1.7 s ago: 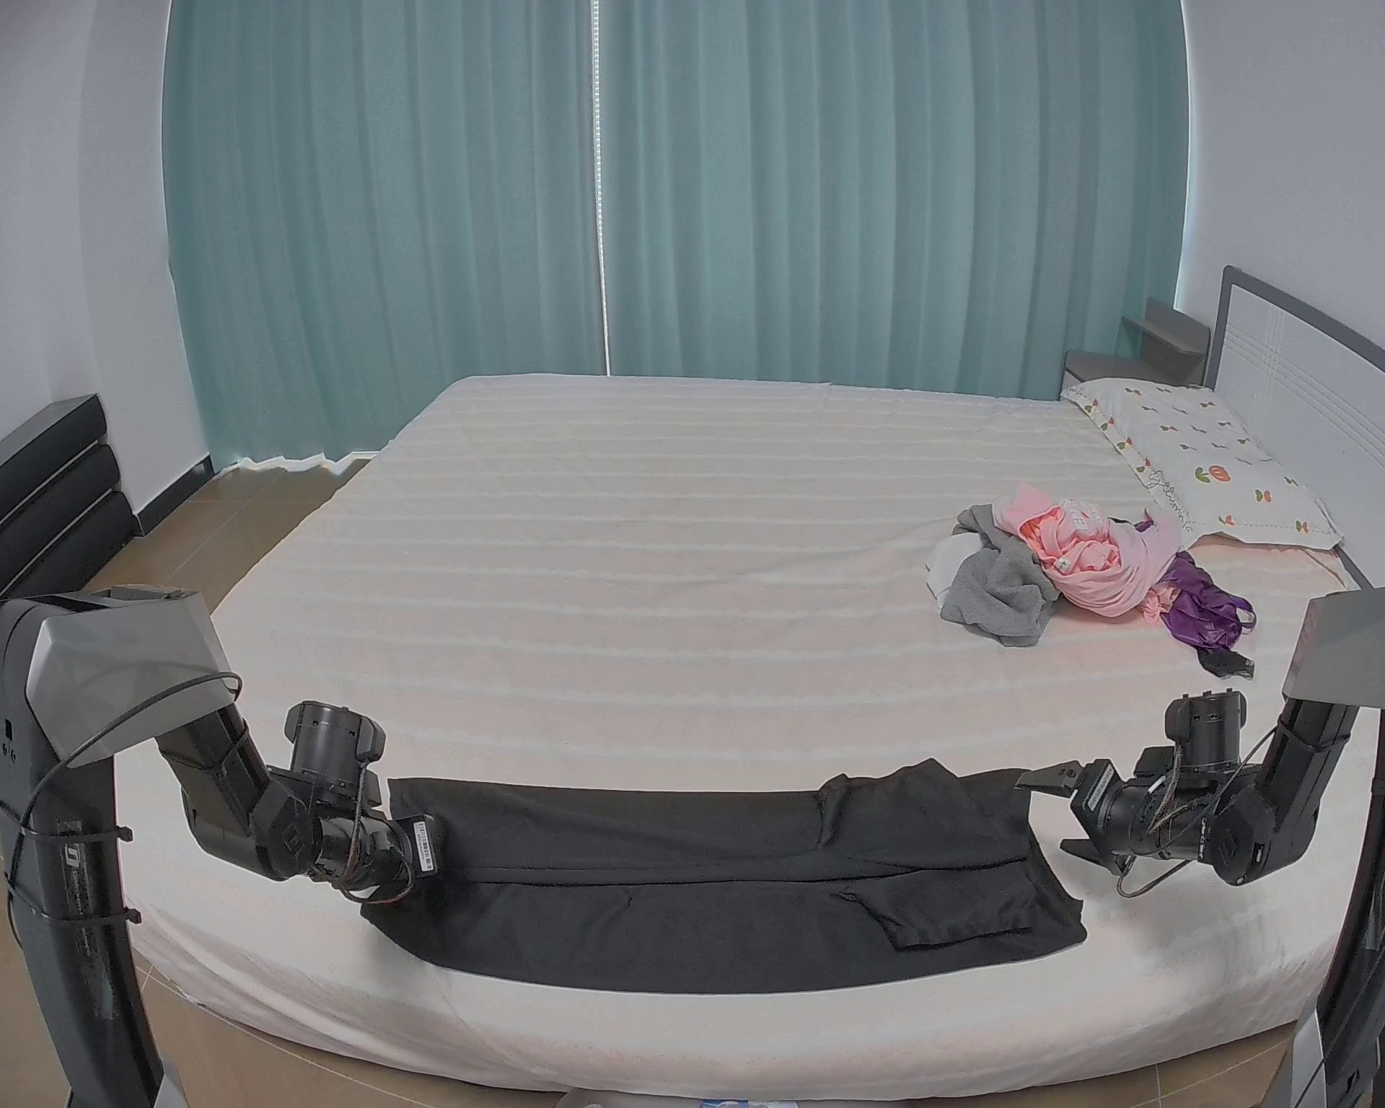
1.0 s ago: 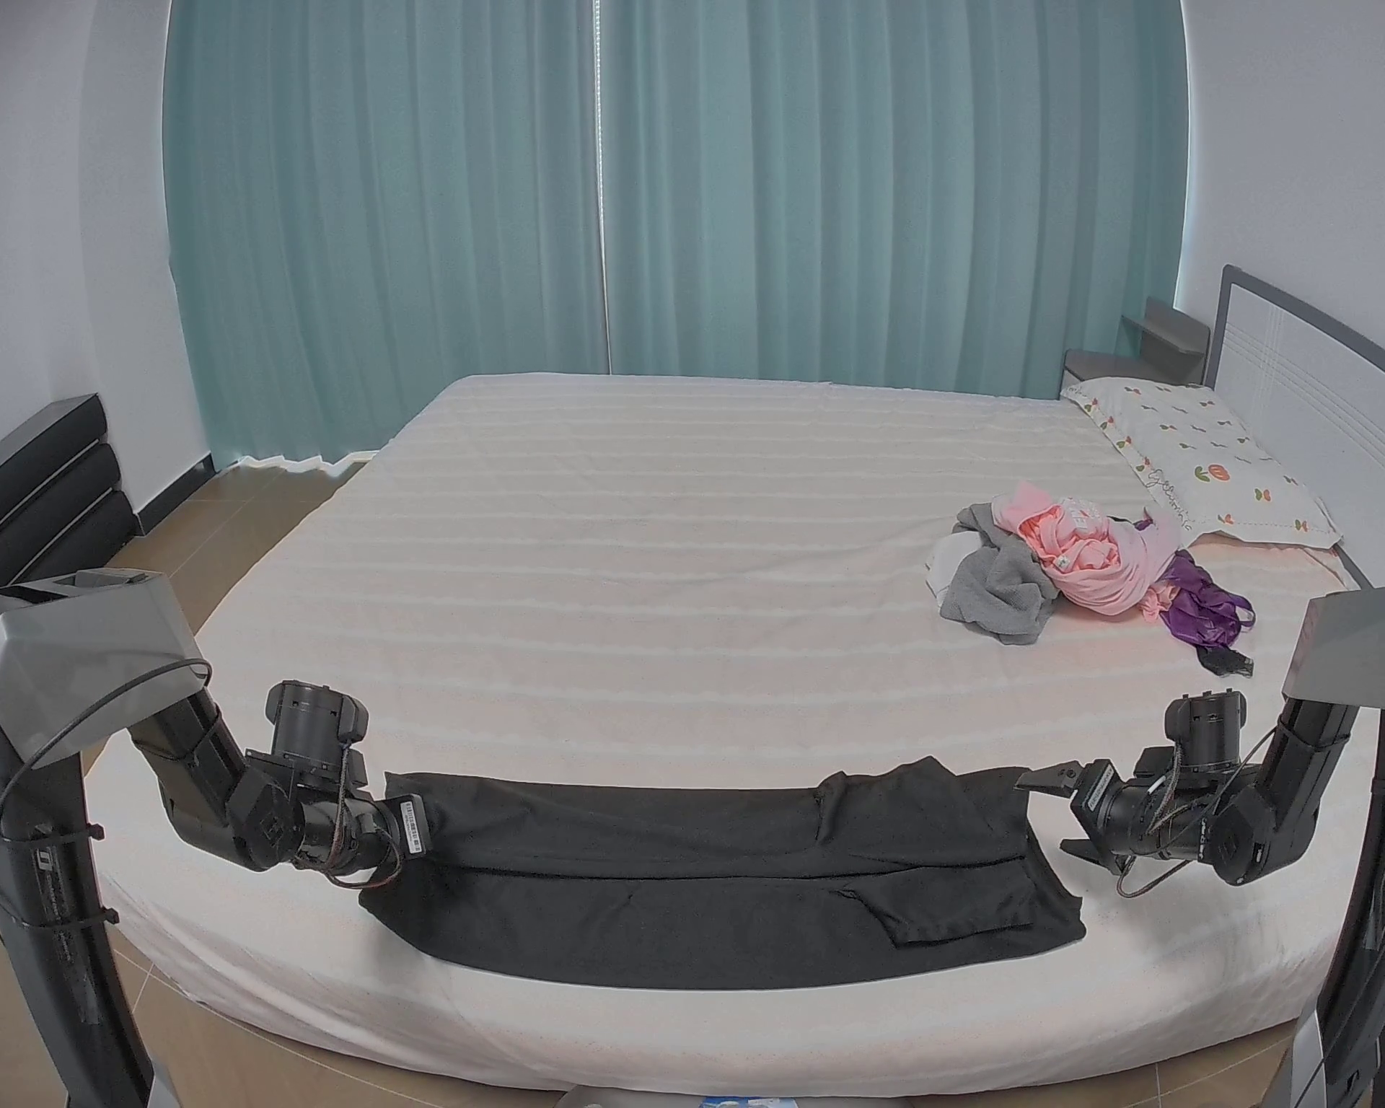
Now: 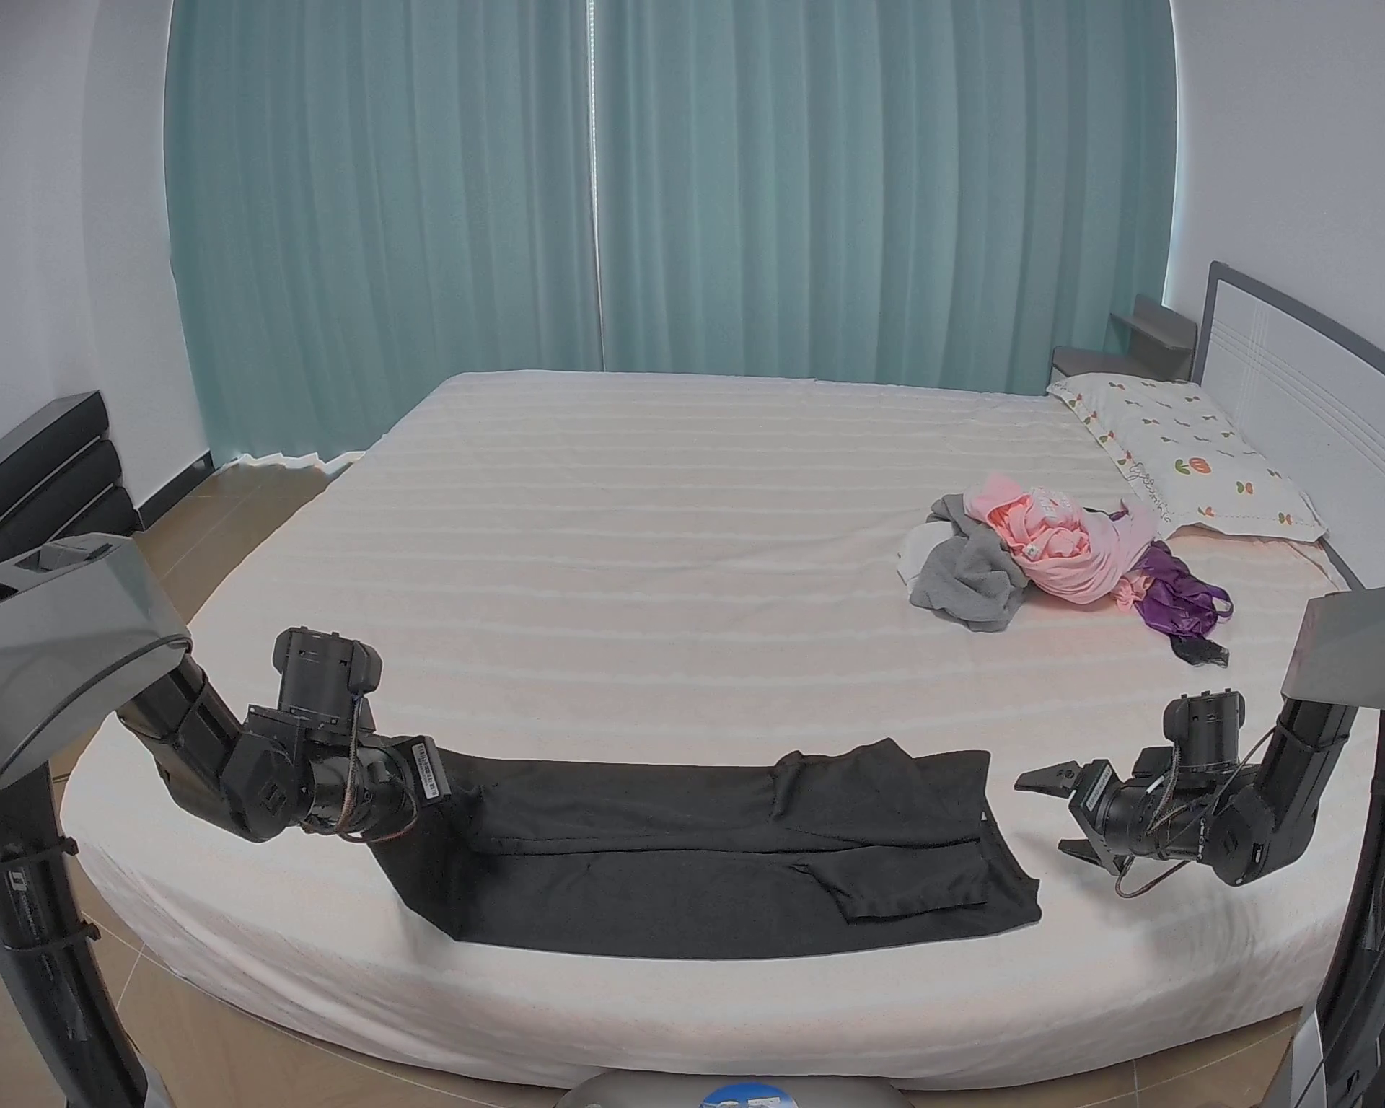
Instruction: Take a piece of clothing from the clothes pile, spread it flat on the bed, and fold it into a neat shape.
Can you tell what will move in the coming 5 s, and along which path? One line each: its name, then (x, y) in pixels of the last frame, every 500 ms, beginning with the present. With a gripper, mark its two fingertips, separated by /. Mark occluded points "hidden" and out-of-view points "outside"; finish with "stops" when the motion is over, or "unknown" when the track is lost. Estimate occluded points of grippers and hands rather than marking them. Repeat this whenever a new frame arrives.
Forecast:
black shirt: (706, 853) (673, 853) (620, 854) (584, 858) (584, 865) (586, 866) (602, 859) (628, 847) (654, 835) (747, 833) (829, 838)
robot's left gripper: (426, 783)/(433, 781) (494, 764)/(502, 762) (587, 755)/(596, 753) (660, 766)/(669, 765) (624, 803)/(735, 781) (528, 845)/(632, 807) (470, 857)/(570, 809) (465, 848)/(562, 798) (461, 849)/(554, 793) (459, 856)/(553, 799) (460, 863)/(554, 808)
robot's right gripper: (1021, 784)/(1064, 843) (1021, 785)/(1063, 844) (1019, 786)/(1062, 845) (1019, 786)/(1062, 845) (1019, 787)/(1062, 846) (1019, 787)/(1061, 846) (1019, 790)/(1061, 850) (1018, 791)/(1061, 849) (964, 794)/(1020, 846) (874, 815)/(959, 844) (888, 835)/(984, 842)

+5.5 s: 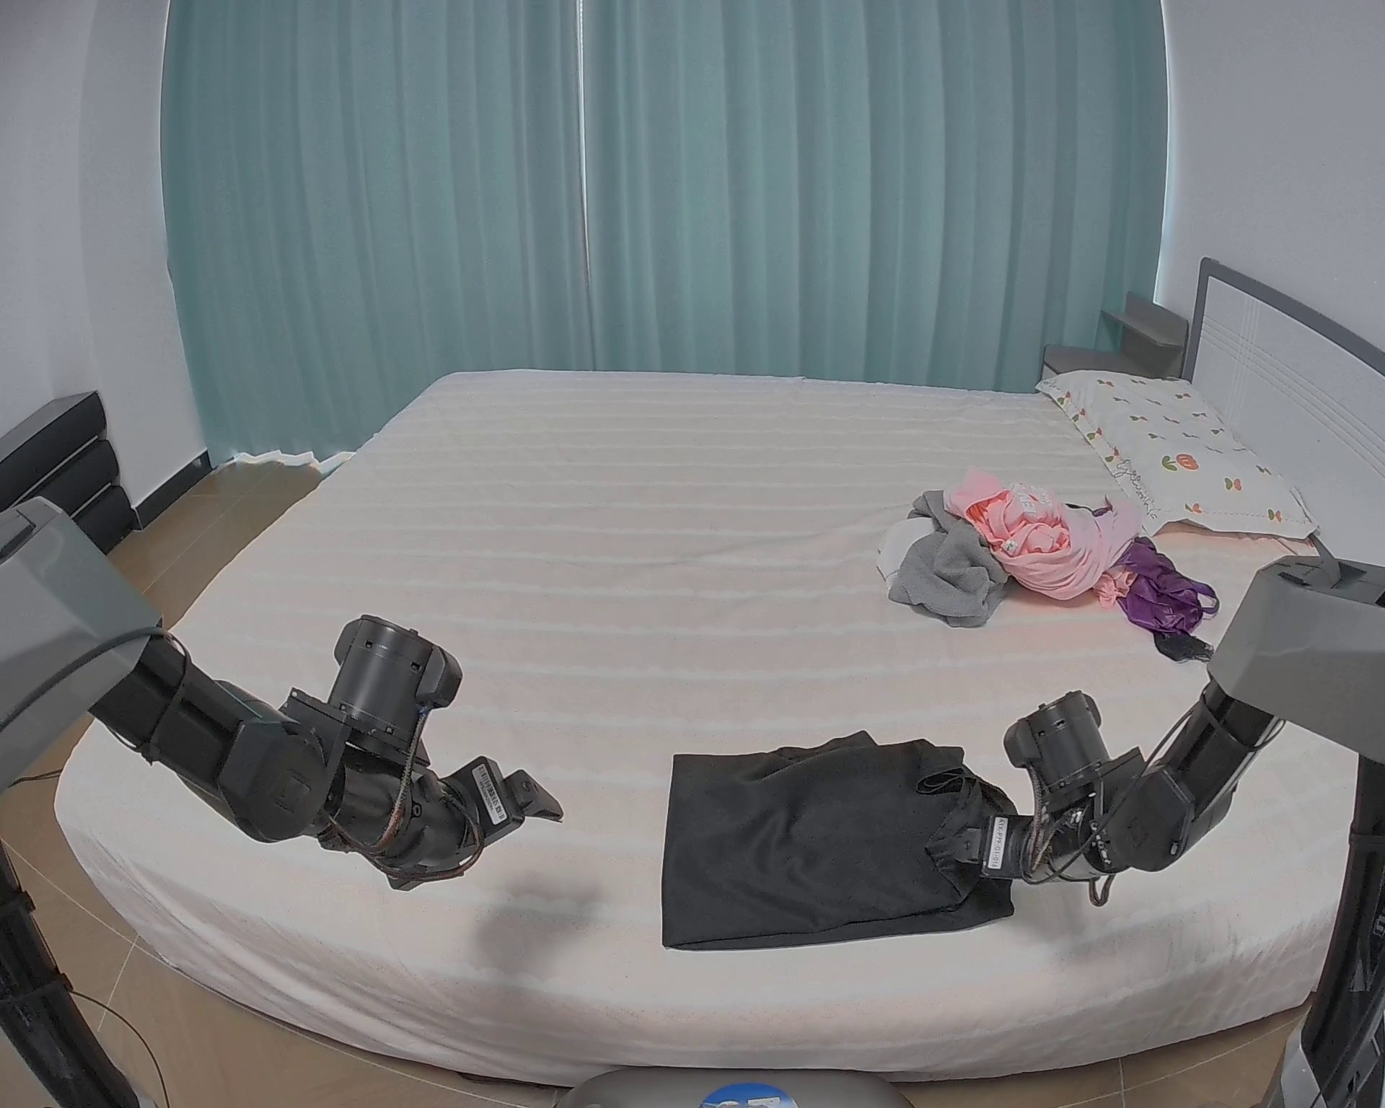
robot's right gripper: (965, 850)/(1058, 858) (992, 837)/(1076, 857) (916, 841)/(1007, 855) (951, 860)/(1039, 867) (1019, 883)/(1105, 892) (974, 831)/(1048, 852) (1013, 871)/(1017, 872) (1003, 859)/(1040, 871) (907, 774)/(977, 819) (859, 771)/(933, 814) (909, 720)/(976, 767)

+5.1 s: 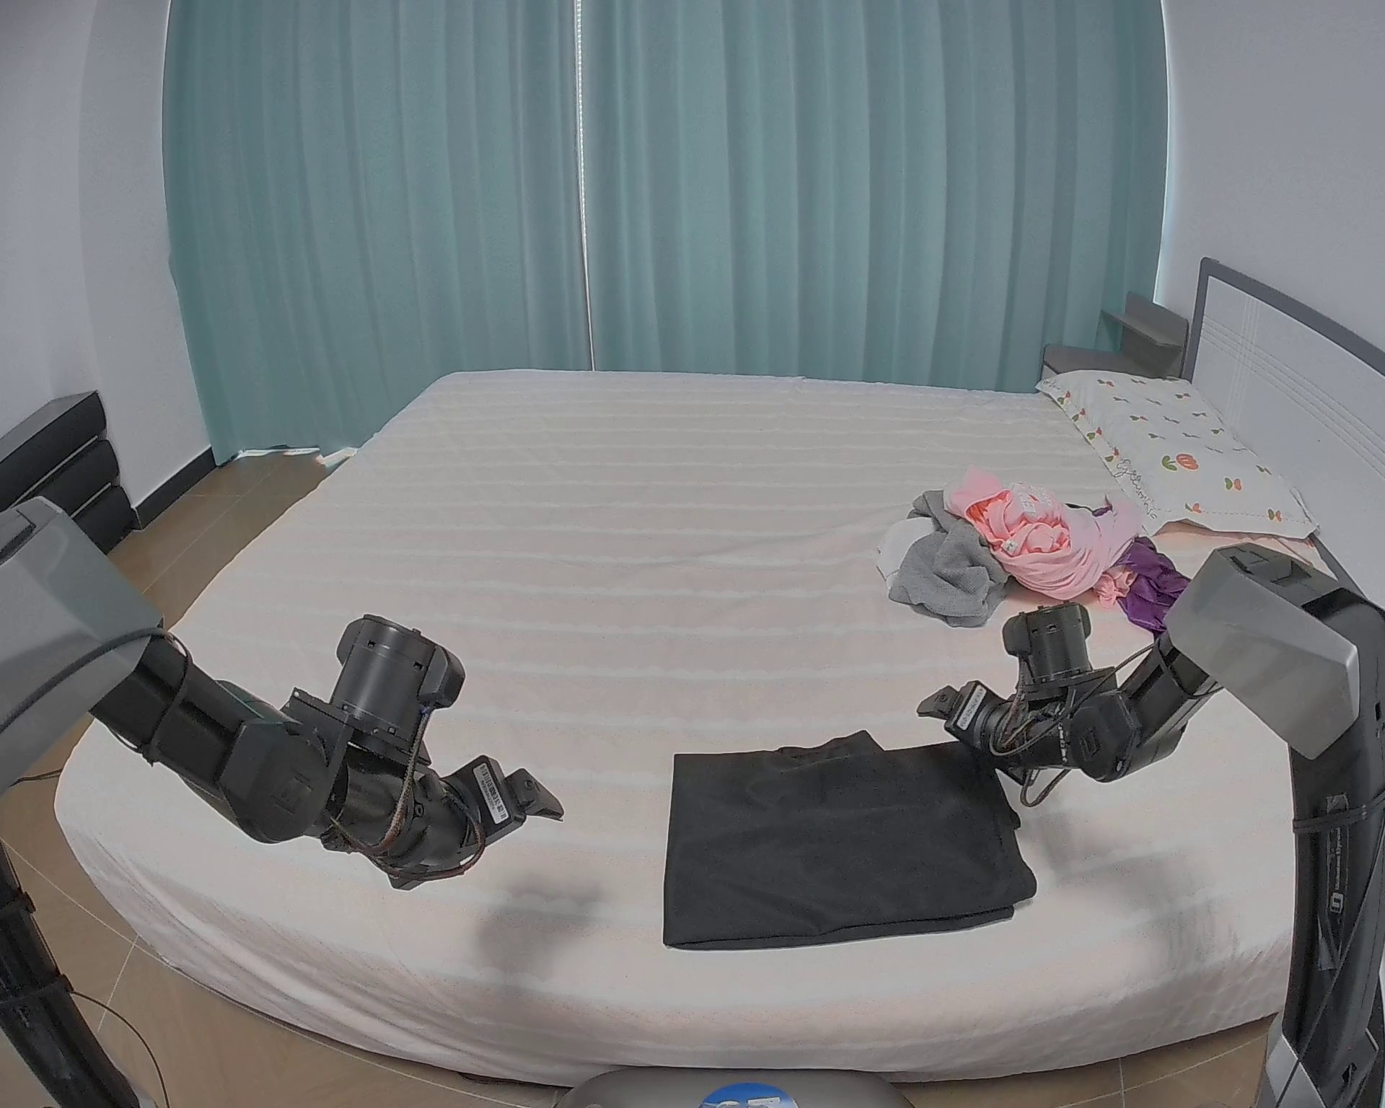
black shirt: (840, 844) (840, 844) (799, 846) (788, 874) stops
robot's left gripper: (461, 864)/(556, 809) (477, 845)/(566, 777) (497, 845)/(587, 778) (514, 839)/(602, 772) (550, 809)/(637, 757) (582, 811)/(669, 769) (618, 790)/(623, 787) (599, 782)/(604, 779) (593, 783)/(598, 780) (556, 811)/(624, 768) (502, 851)/(588, 797)
robot's right gripper: (926, 711)/(991, 760) (967, 706)/(1027, 760) (964, 718)/(1026, 771) (934, 735)/(998, 785) (916, 758)/(984, 801) (901, 759)/(969, 800) (893, 757)/(961, 797) (918, 770)/(932, 778) (939, 763)/(943, 766) (907, 761)/(972, 802) (927, 857)/(997, 885)

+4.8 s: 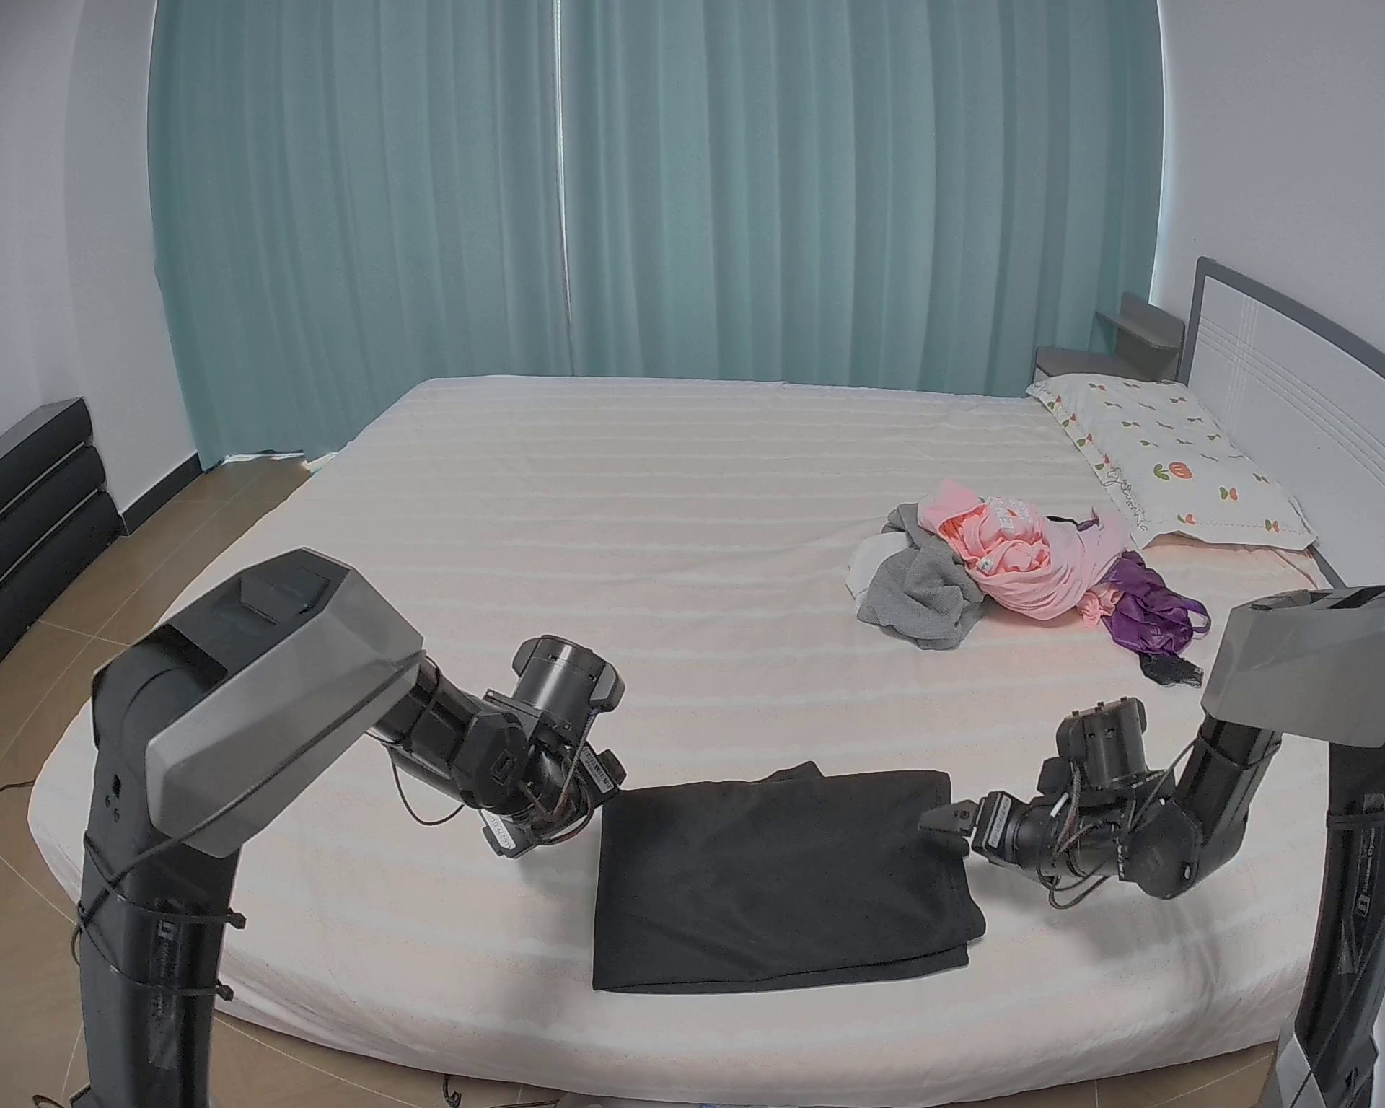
black shirt: (781, 881) (781, 881) (781, 881) (781, 881) (781, 857) (764, 857) stops
robot's left gripper: (527, 834)/(611, 781) (482, 853)/(569, 796) (482, 856)/(569, 799) (474, 871)/(563, 816) (472, 878)/(562, 822) (511, 873)/(604, 816) (541, 837)/(637, 800) (556, 846)/(649, 818) (601, 836)/(608, 835) stops
robot's right gripper: (924, 822)/(992, 856) (958, 899)/(972, 903) (974, 908)/(984, 911) (958, 840)/(1018, 879) (970, 823)/(1023, 871) (976, 808)/(1027, 856) (978, 814)/(1028, 862) (976, 816)/(1027, 864) (975, 821)/(1026, 869) stops

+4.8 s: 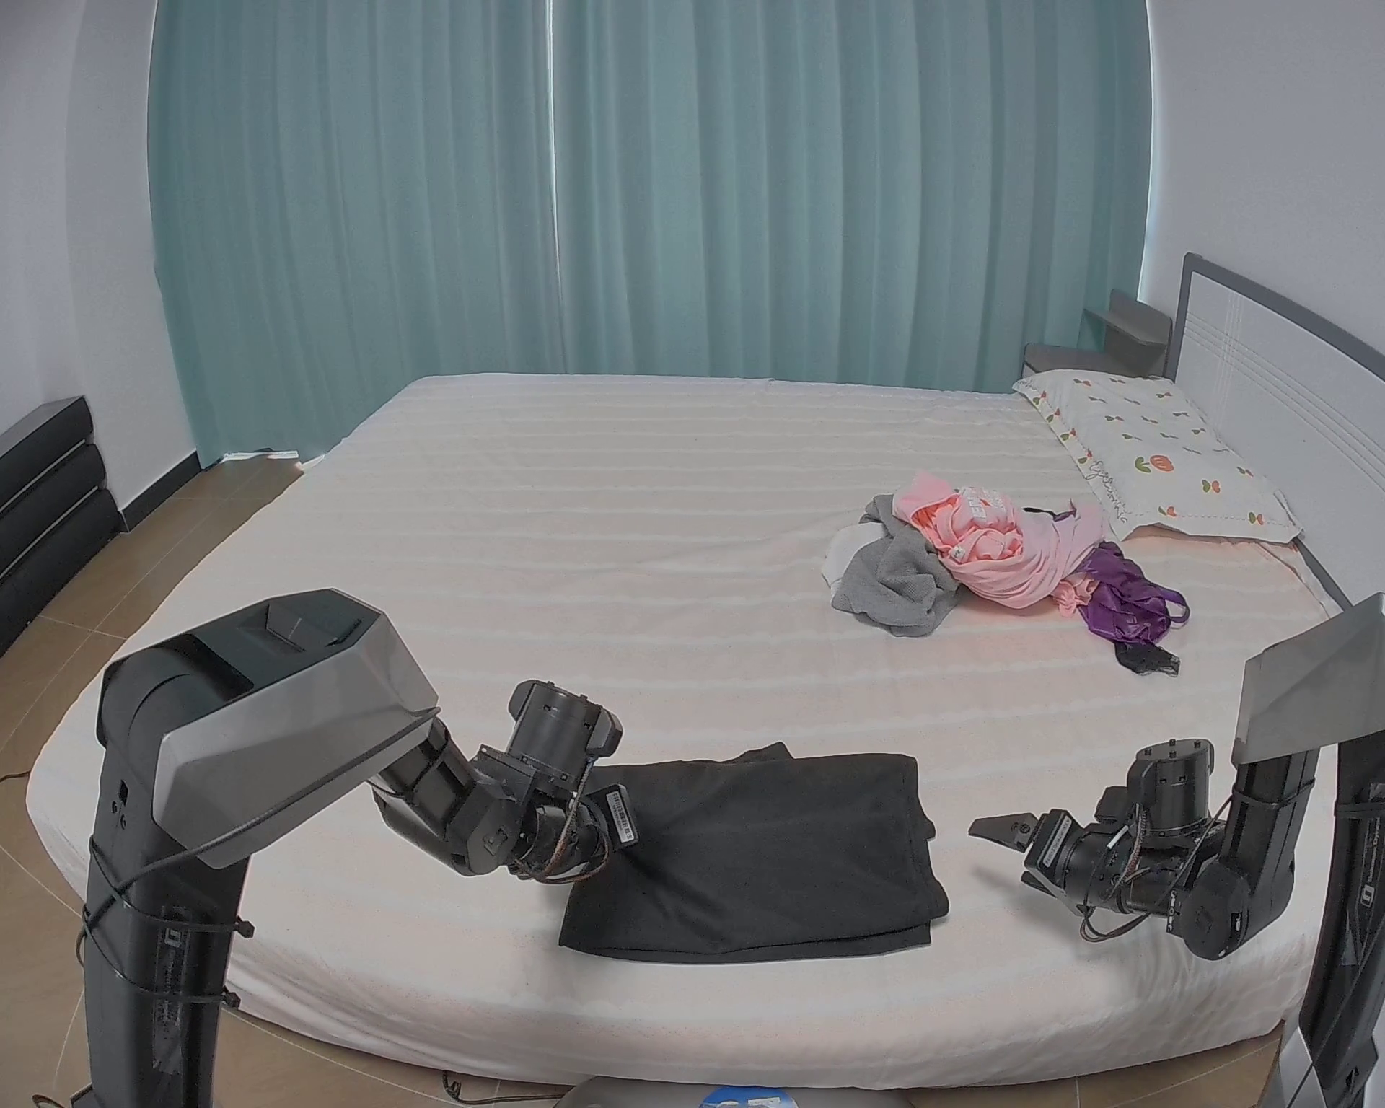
robot's left gripper: (601, 835)/(608, 832) (586, 828)/(592, 825) (567, 821)/(574, 818) (560, 820)/(566, 817) (557, 827)/(563, 824) (538, 845)/(579, 826) (500, 845)/(589, 800) (411, 739)/(507, 676) (152, 631)/(242, 556) outside/(41, 599) outside
robot's right gripper: (974, 828)/(1025, 875) (974, 830)/(1025, 878) (972, 832)/(1023, 879) (966, 832)/(1018, 878) (943, 840)/(997, 884) (928, 846)/(985, 888) (930, 841)/(986, 882) (974, 782)/(1035, 822) (1121, 669)/(1182, 698) (1251, 748)/(1309, 736) (1330, 871)/outside

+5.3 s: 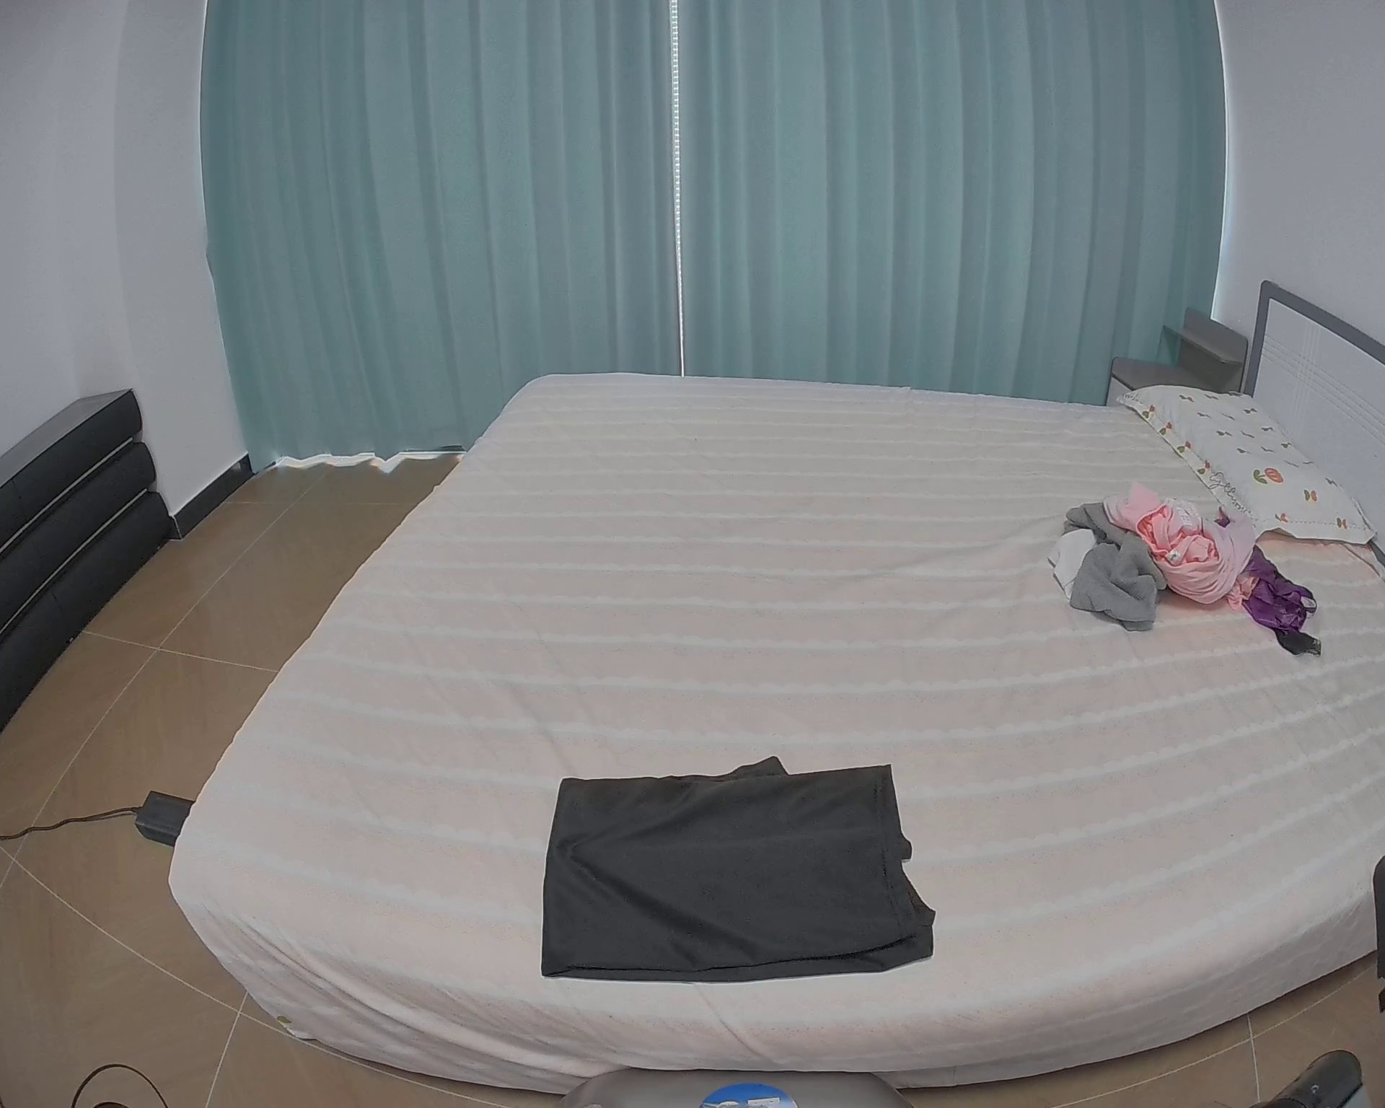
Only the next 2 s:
robot's left gripper: outside outside/(12, 871) (40, 904)/(134, 950) (39, 903)/(137, 953) (15, 903)/(102, 929)
robot's right gripper: (1381, 857)/outside outside (1281, 957)/(1356, 884) (1253, 997)/(1336, 901) (1303, 929)/(1376, 882)

